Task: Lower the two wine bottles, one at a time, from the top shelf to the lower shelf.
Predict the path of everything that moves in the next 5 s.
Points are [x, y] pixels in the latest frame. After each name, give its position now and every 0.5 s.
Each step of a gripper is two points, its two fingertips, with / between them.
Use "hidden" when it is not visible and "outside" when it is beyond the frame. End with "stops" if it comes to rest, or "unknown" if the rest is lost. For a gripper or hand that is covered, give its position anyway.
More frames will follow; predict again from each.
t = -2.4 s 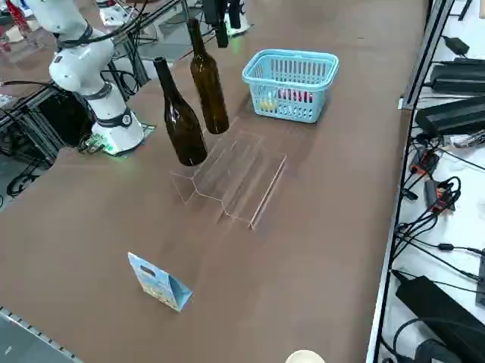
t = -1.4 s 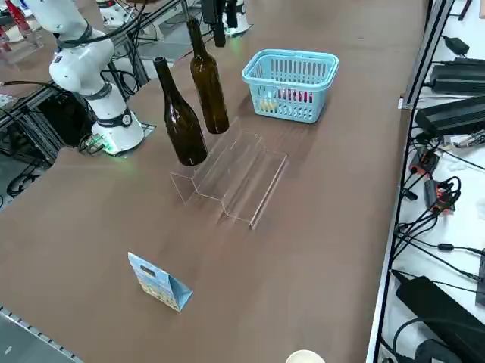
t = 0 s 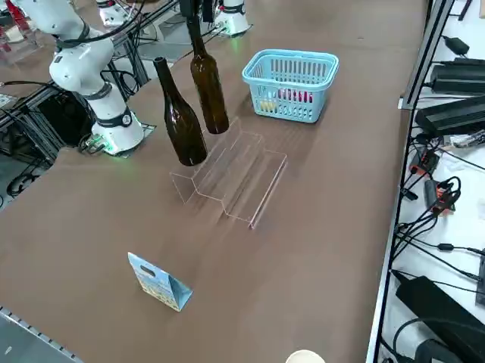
straight brown wine bottle: [208, 83] [208, 83] [208, 83] [208, 82] [208, 82] [220, 83] [235, 87] [264, 99] [268, 109] [270, 118] [269, 123]
gripper: [196, 38]/[209, 22] [192, 40]/[203, 27] [191, 42]/[200, 30] [191, 41]/[198, 33] [190, 41]/[196, 34] [191, 42]/[196, 35] [216, 41]/[219, 35] [249, 59]/[250, 52] [259, 75]/[259, 68] [260, 83]/[261, 76] [260, 88]/[261, 81]

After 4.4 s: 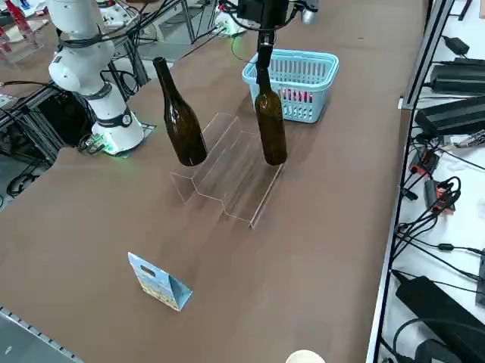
straight brown wine bottle: [270, 117] [269, 121] [267, 125] [265, 127] stops
gripper: [260, 82]/[260, 75] [260, 87]/[261, 79] [258, 92]/[259, 84] [257, 94]/[258, 85] [258, 94]/[260, 76] [256, 68]/[258, 52] [216, 44]/[223, 29] [179, 58]/[191, 39] [164, 70]/[177, 50] [158, 76]/[170, 57] [159, 82]/[170, 64]

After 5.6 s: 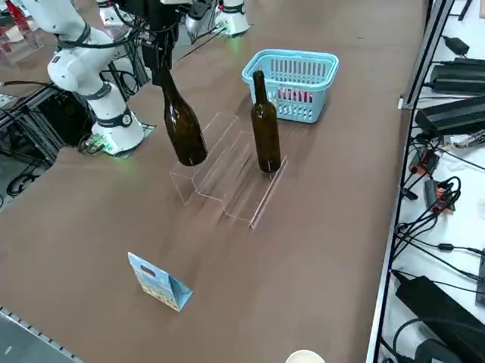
tapered dark wine bottle: [182, 121] [182, 121] [182, 121] [184, 121] [190, 120] [217, 130] [238, 139] [242, 148] [247, 157] [248, 163] [248, 168]
gripper: [158, 83]/[167, 70] [158, 84]/[165, 73] [158, 84]/[165, 74] [159, 84]/[165, 75] [166, 81]/[171, 73] [193, 82]/[195, 74] [225, 106]/[224, 97] [238, 121]/[236, 111] [240, 127]/[237, 117] [242, 136]/[240, 126] [241, 141]/[239, 131]

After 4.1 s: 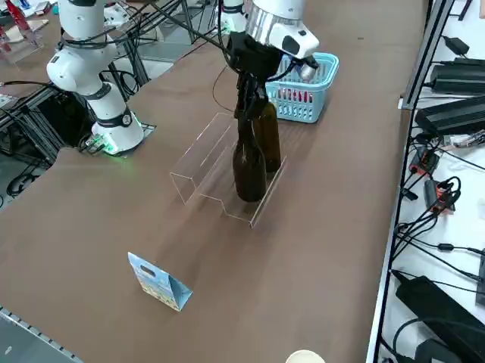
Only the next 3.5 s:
tapered dark wine bottle: [249, 160] [248, 164] [248, 169] stops
gripper: [241, 129]/[238, 119] [242, 138]/[239, 128] [241, 141]/[239, 131] [242, 143]/[237, 125] [246, 130]/[241, 108] [253, 53]/[257, 38] [238, 3]/outside [229, 15]/[242, 0]

